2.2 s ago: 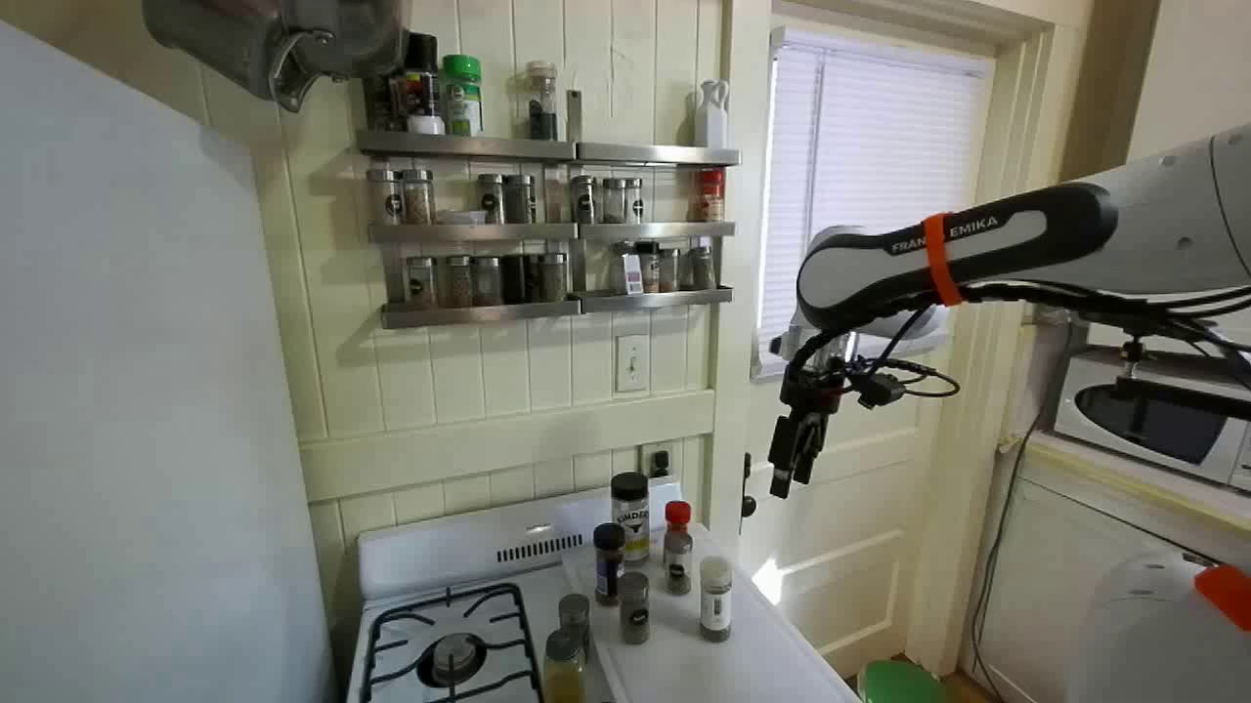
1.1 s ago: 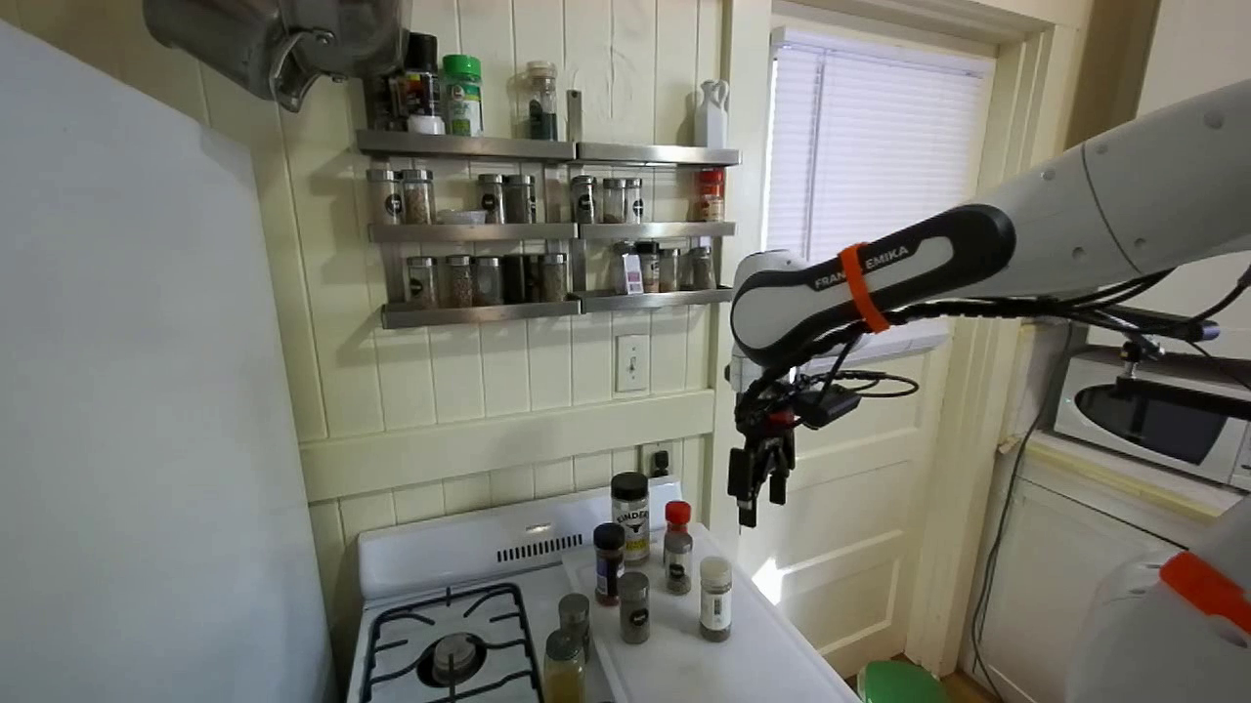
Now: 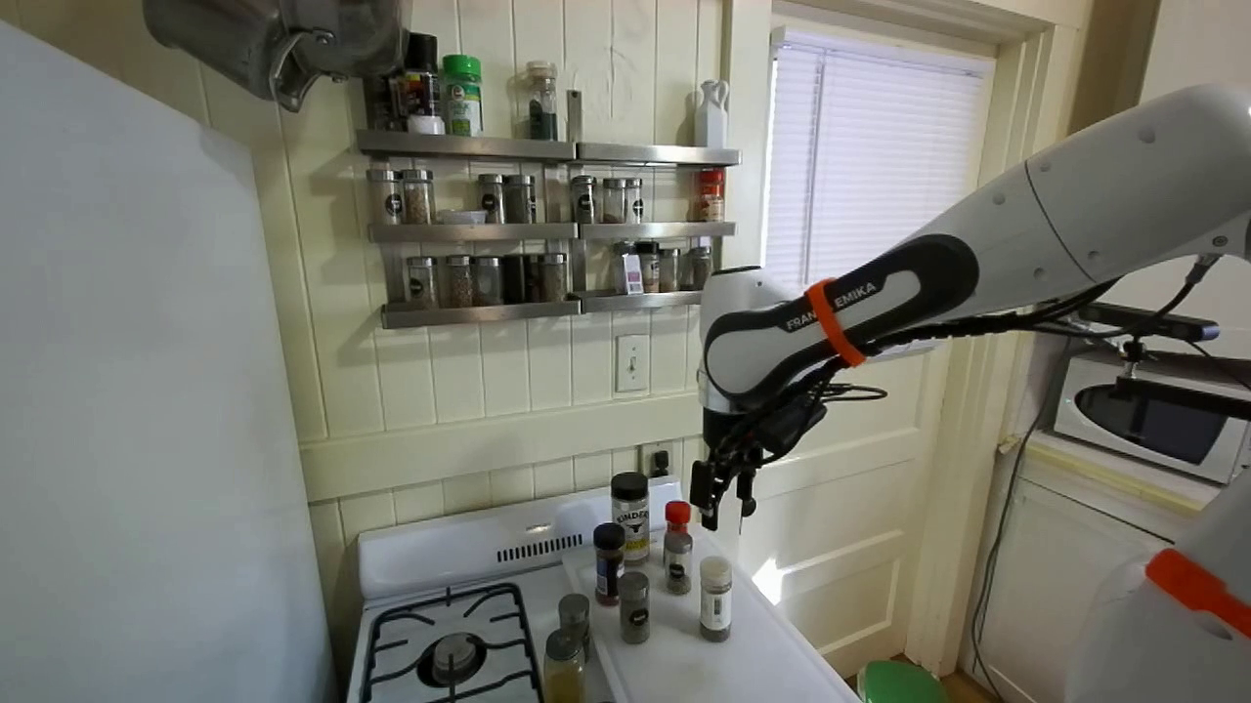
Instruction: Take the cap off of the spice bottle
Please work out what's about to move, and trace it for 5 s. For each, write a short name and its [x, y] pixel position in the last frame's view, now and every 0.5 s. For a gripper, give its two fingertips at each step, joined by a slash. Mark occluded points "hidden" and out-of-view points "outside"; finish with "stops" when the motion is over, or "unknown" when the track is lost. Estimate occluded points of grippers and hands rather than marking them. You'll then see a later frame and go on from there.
gripper: [743, 500]/[713, 528] [729, 524]/[697, 552] [725, 552]/[702, 572] [732, 556]/[705, 578] [739, 554]/[713, 575] [744, 554]/[717, 576] [743, 550]/[715, 575] [736, 547]/[709, 570] [731, 544]/[704, 569] [724, 549]/[700, 575] [719, 558]/[700, 581]

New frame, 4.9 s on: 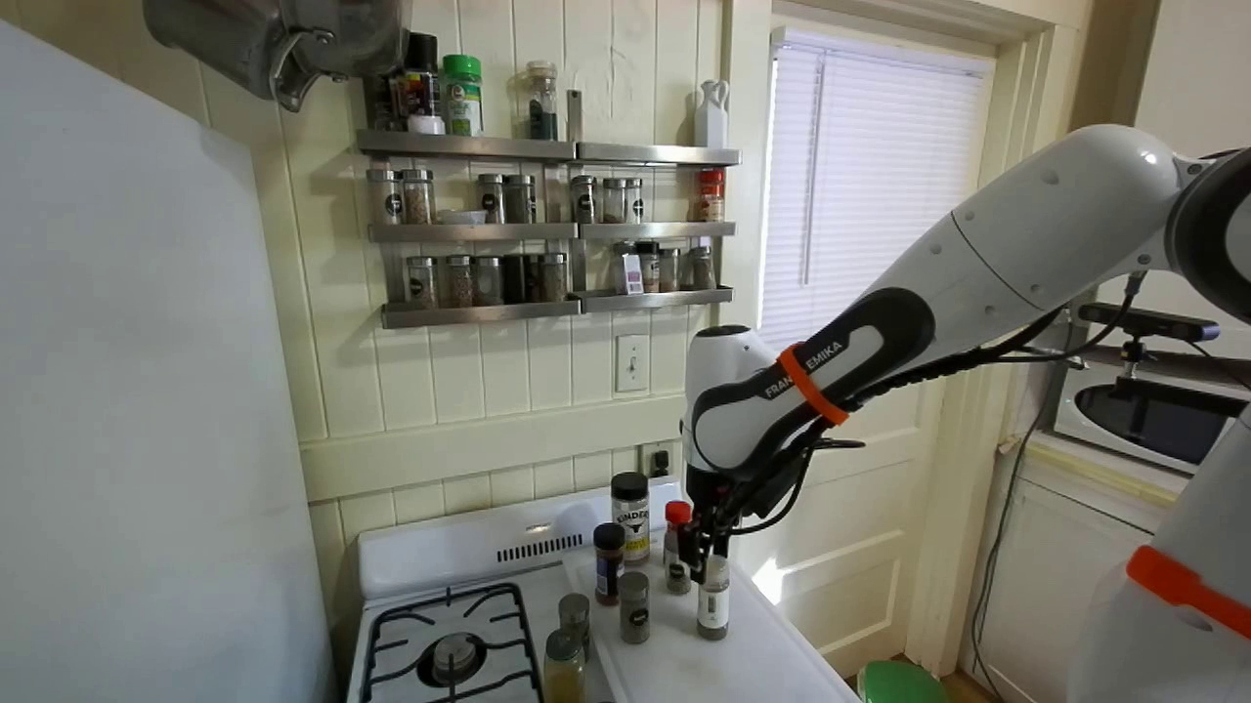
gripper: [719, 557]/[699, 581] [718, 559]/[700, 580] [716, 560]/[701, 578] [714, 553]/[699, 571] [712, 548]/[697, 566] [710, 539]/[695, 557] [707, 541]/[695, 560] [707, 545]/[698, 564] [725, 558]/[716, 575] [733, 549]/[725, 569] [722, 542]/[717, 563]

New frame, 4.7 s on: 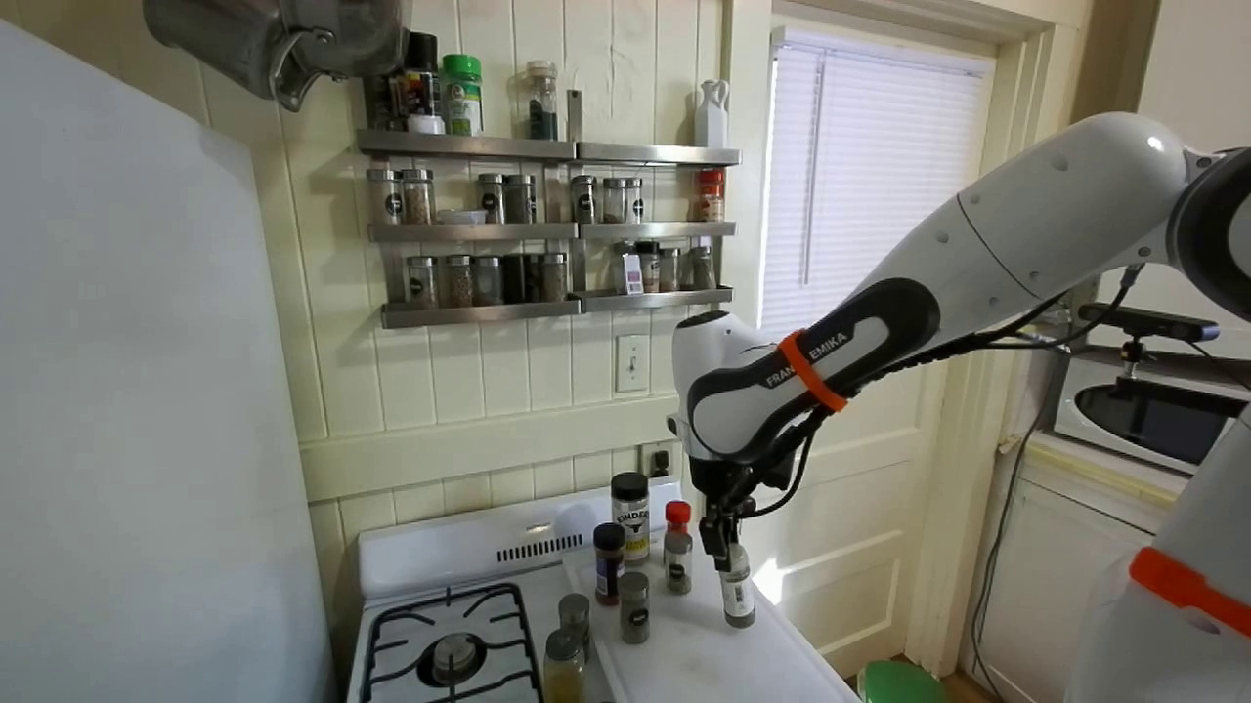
white bottle cap: [731, 555] [721, 549] [717, 555] [716, 556] [710, 553] [696, 553] [676, 572] [687, 616] [706, 637] [695, 651] [683, 660]
gripper: [731, 547]/[725, 569] [718, 541]/[714, 563] [714, 547]/[711, 568] [710, 546]/[707, 569] [705, 544]/[703, 565] [688, 542]/[686, 564] [664, 564]/[664, 589] [683, 611]/[681, 639] [707, 629]/[698, 657] [700, 634]/[690, 663] [684, 644]/[672, 675]

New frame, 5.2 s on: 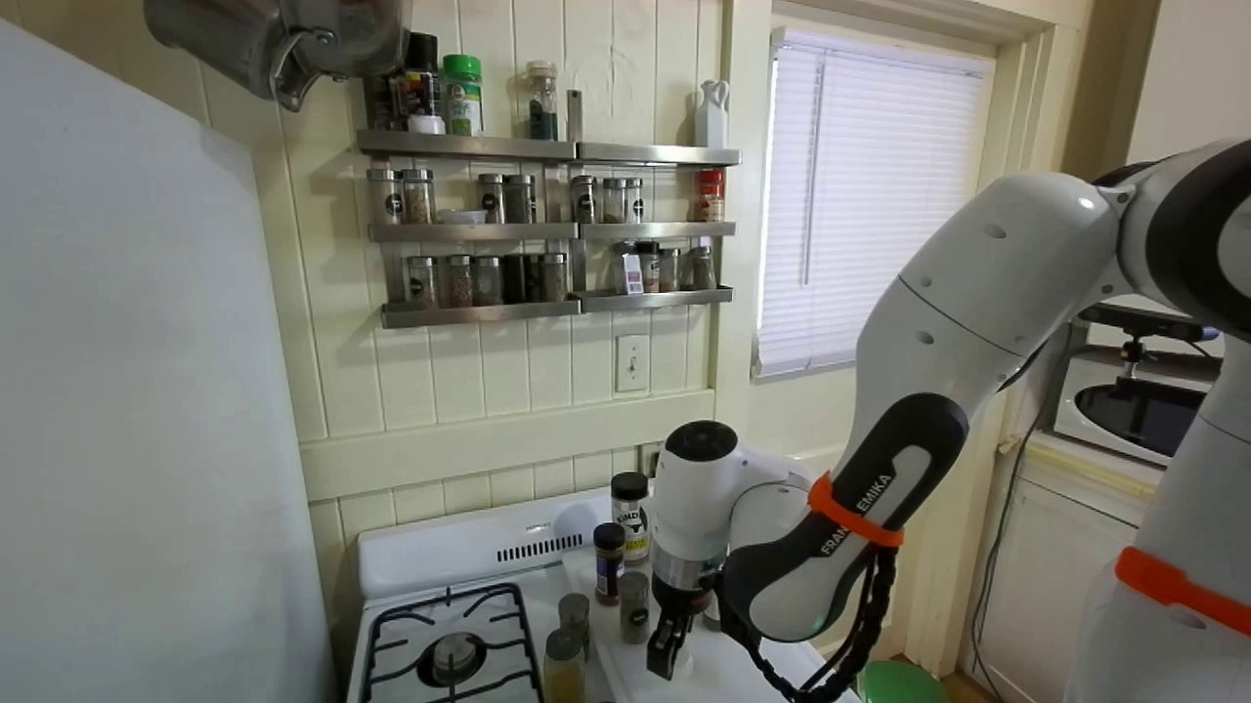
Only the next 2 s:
white bottle cap: [678, 662] [671, 662] [671, 679] stops

